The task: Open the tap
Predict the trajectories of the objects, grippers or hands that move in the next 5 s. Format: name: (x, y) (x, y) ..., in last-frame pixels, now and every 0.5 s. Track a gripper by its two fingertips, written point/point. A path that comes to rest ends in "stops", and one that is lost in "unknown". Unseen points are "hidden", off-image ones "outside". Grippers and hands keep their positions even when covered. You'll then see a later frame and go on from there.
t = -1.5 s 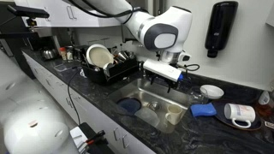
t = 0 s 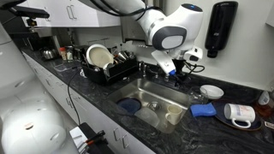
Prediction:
chrome tap handle: (183, 81) (183, 81) (183, 81) (183, 81) (183, 81) (183, 81) (183, 81) (183, 81) (183, 81) (181, 82) (177, 83)
black robot gripper: (176, 80)/(177, 89) (176, 75)/(177, 82) (177, 71)/(177, 76) (179, 71)/(179, 76) (182, 72)/(180, 76) (185, 74)/(182, 78) (184, 76)/(181, 80) (183, 78)/(180, 81) (182, 79)/(179, 82) (179, 80)/(177, 82) (173, 79)/(173, 82)

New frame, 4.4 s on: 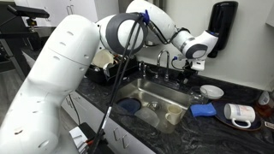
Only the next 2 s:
chrome tap handle: (182, 82) (178, 83) stops
black robot gripper: (180, 80)/(178, 83) (174, 79)/(174, 82) (174, 79)/(174, 82) (177, 80)/(176, 82) (179, 80)/(178, 83)

